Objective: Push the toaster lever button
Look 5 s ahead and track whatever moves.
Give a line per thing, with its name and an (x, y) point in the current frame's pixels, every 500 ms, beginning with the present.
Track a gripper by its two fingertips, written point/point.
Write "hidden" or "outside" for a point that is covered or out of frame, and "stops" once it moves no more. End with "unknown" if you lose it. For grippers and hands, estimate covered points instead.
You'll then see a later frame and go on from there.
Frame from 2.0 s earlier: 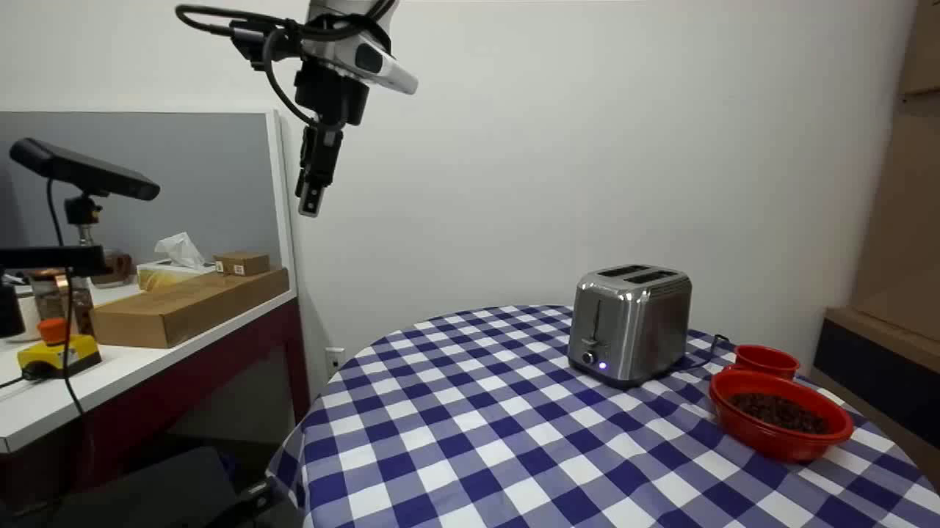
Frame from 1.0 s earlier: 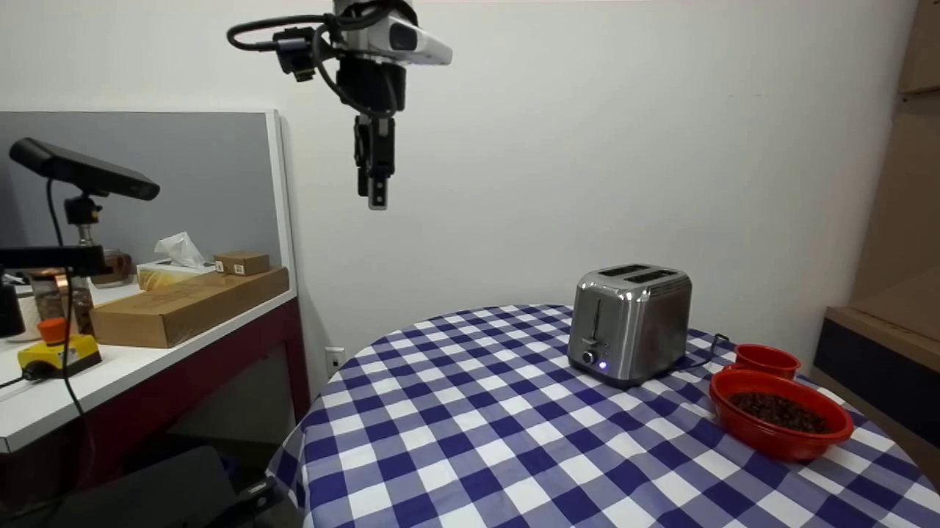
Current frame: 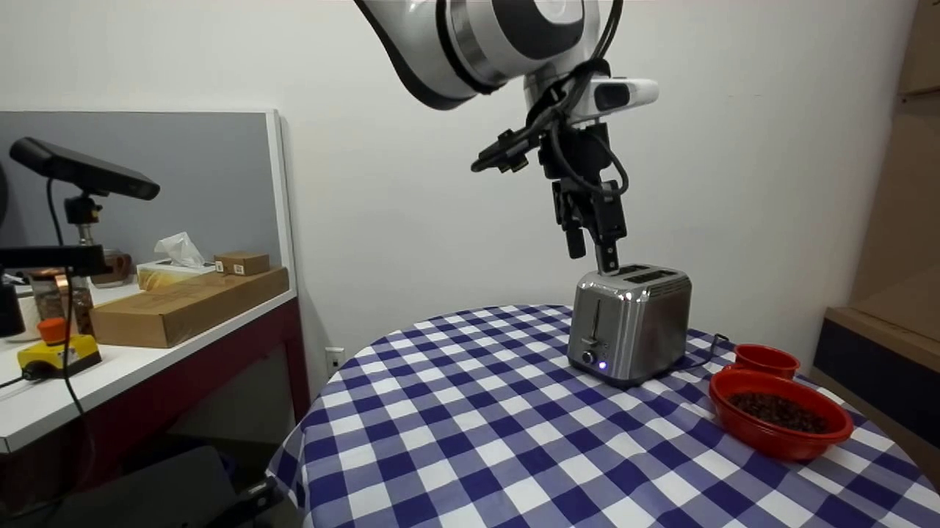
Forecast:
gripper: (609, 275)/(580, 259) (590, 319)/(563, 294) (612, 344)/(574, 320) (615, 362)/(575, 340) (631, 378)/(589, 358) (641, 388)/(598, 369) (645, 389)/(603, 370) (640, 387)/(601, 368) (639, 388)/(599, 367) (632, 394)/(593, 374) (630, 397)/(591, 377)

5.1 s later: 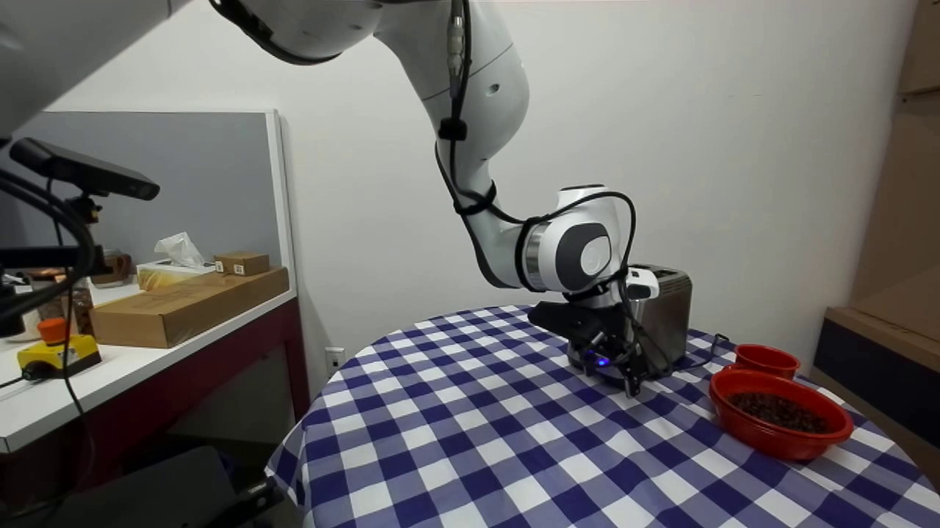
gripper: (630, 396)/(592, 376) (635, 397)/(596, 377) (639, 394)/(598, 375) (644, 392)/(601, 376) (648, 375)/(604, 361) (645, 383)/(601, 369) (644, 389)/(600, 374) (645, 387)/(601, 372) (650, 384)/(607, 369) (657, 376)/(613, 364) (646, 390)/(602, 377)

